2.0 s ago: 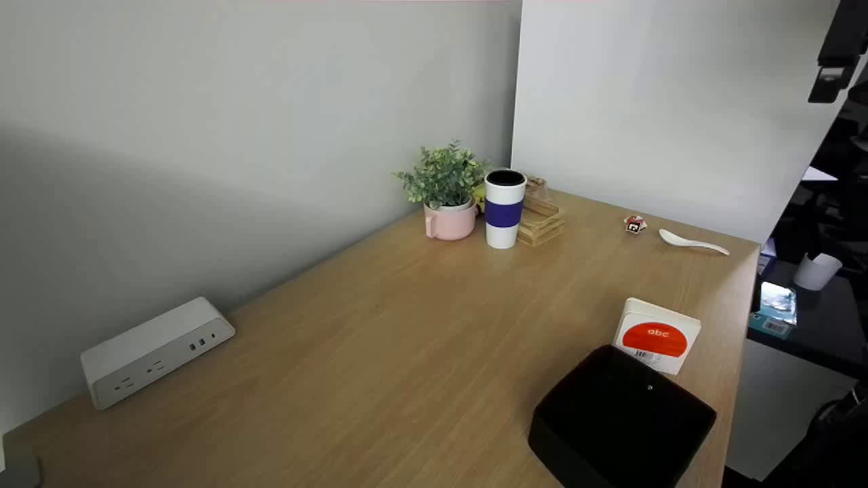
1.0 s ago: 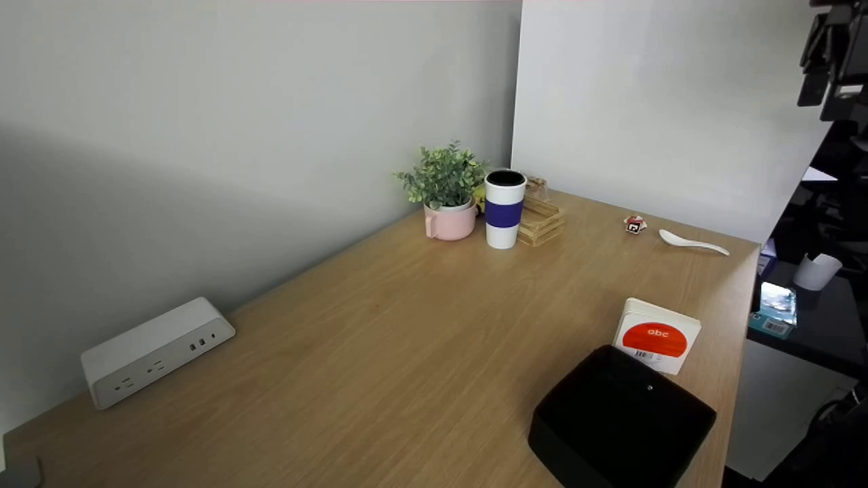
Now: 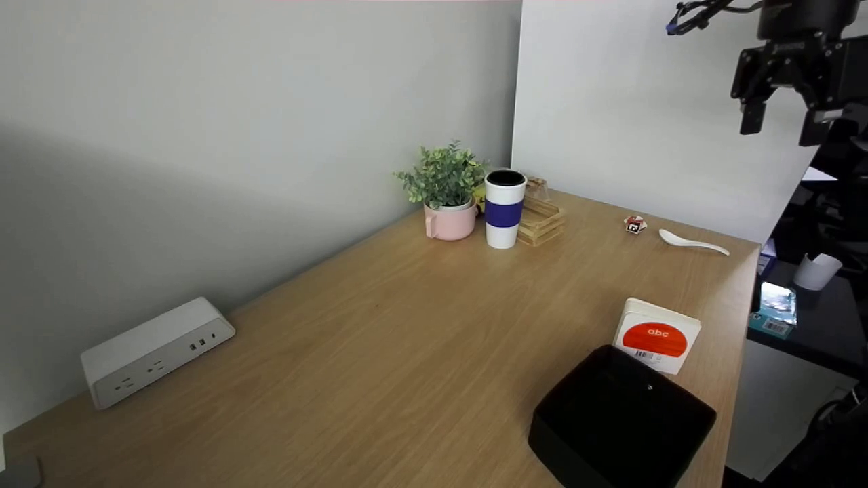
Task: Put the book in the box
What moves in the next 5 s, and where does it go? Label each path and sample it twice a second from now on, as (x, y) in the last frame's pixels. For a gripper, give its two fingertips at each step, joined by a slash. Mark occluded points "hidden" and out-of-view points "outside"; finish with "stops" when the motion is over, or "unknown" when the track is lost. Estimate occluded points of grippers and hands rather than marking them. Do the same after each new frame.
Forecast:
gripper: (750, 134)/(808, 144) (677, 165)/(729, 174) (642, 197)/(690, 206) (638, 209)/(683, 214) (614, 252)/(640, 255) (609, 254)/(624, 258) (615, 268)/(599, 280) (627, 277)/(604, 291) (658, 290)/(630, 307) (699, 301)/(676, 331) (703, 296)/(703, 337)

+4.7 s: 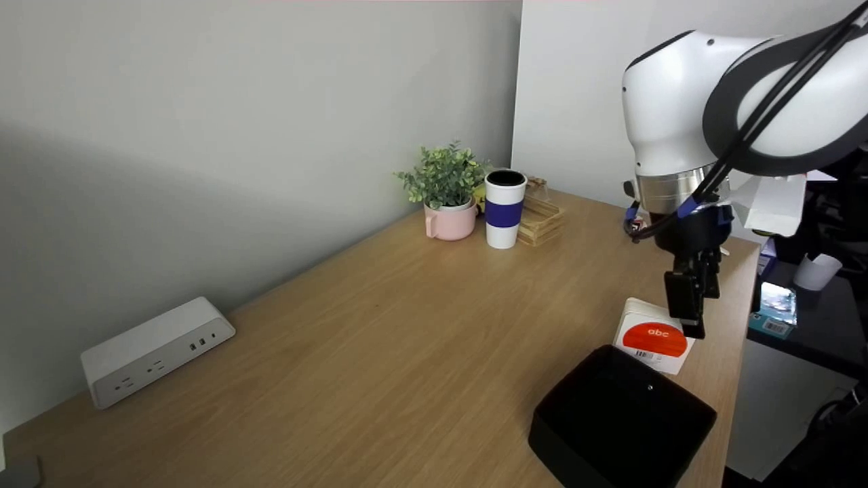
white and red abc book: (656, 336) (656, 336) (656, 336) (656, 336) (656, 336) (656, 336) (656, 336) (656, 334) (657, 333) (659, 333) (673, 318)
gripper: (708, 298)/(696, 335) (695, 294)/(705, 335) (678, 295)/(701, 334) (678, 296)/(696, 335) (654, 299)/(677, 337) (645, 308)/(668, 345) (641, 310)/(659, 343) (640, 321)/(650, 339) (643, 328)/(646, 333) (643, 327)/(646, 333) (656, 309)/(658, 315)

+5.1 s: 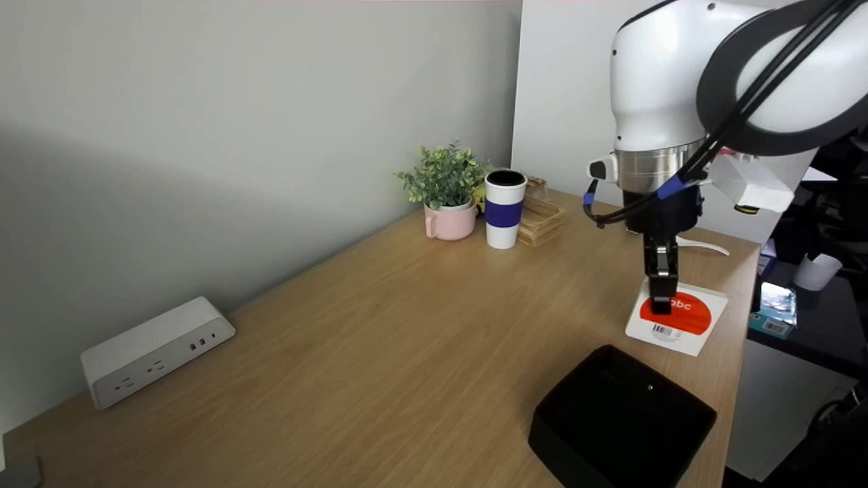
white and red abc book: (675, 316) (680, 319) (685, 323) (679, 315) (686, 309) (688, 309) (689, 310) (687, 331) (670, 361) (645, 370) (622, 372)
gripper: (660, 306)/(661, 312) (671, 300)/(672, 306) (667, 313)/(668, 319) (660, 306)/(660, 313) (667, 297)/(666, 304) (668, 302)/(670, 311) (671, 303)/(677, 311) (670, 315)/(677, 323) (651, 348)/(657, 355) (595, 349)/(597, 356) (598, 354)/(597, 359)

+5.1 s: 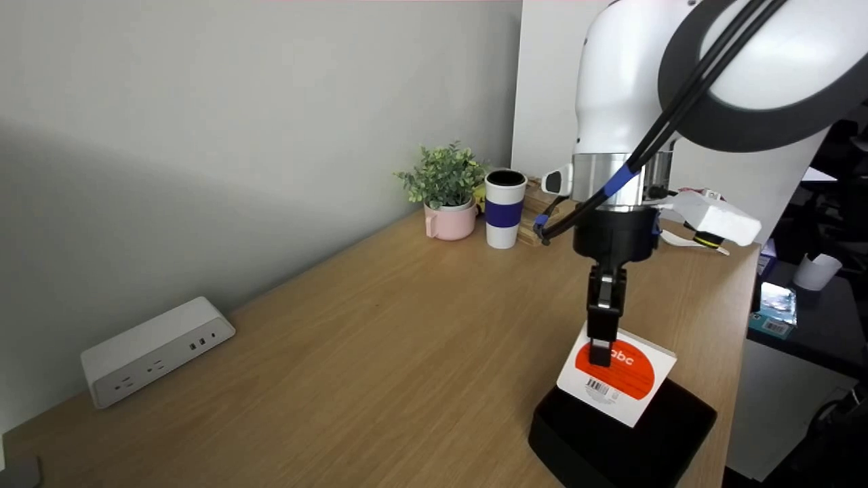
white and red abc book: (616, 373) (626, 376) (637, 379) (661, 387) (670, 382) (669, 378) (655, 377) (641, 376) (633, 375) (629, 374) (624, 371)
gripper: (599, 356)/(599, 362) (610, 360)/(610, 367) (619, 363)/(618, 370) (642, 372)/(642, 378) (651, 367)/(651, 374) (651, 363)/(651, 369) (632, 362)/(632, 367) (621, 364)/(620, 369) (617, 363)/(616, 368) (609, 362)/(608, 367) (604, 351)/(599, 371)

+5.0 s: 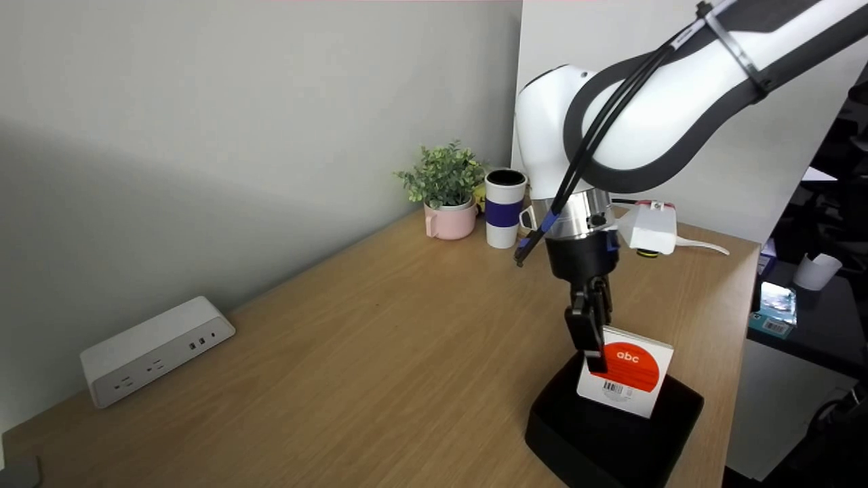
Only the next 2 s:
gripper: (604, 351)/(599, 371) (603, 336)/(594, 372) (594, 326)/(583, 361) (603, 305)/(585, 339) (620, 302)/(602, 338)

